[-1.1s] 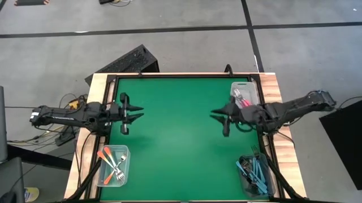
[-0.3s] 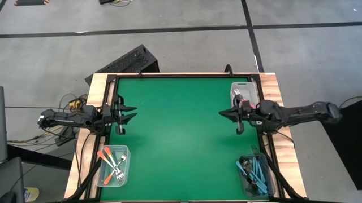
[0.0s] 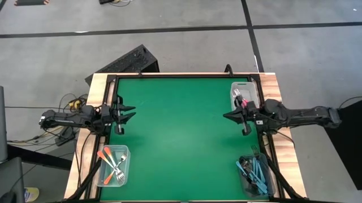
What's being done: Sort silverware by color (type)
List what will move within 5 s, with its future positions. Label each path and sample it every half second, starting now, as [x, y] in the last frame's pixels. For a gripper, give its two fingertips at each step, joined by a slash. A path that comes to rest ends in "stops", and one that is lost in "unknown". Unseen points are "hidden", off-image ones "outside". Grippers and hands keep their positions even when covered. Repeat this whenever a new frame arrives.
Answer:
robot's left gripper: [136, 108]/[136, 113] [135, 110]/[135, 114] [134, 109]/[134, 114] [136, 111]/[137, 115] [139, 113]/[139, 117] [141, 115]/[142, 119] stops
robot's right gripper: [224, 116]/[224, 115] [228, 120]/[228, 120] [227, 123]/[227, 122] [229, 119]/[229, 119] [227, 122]/[227, 120] stops

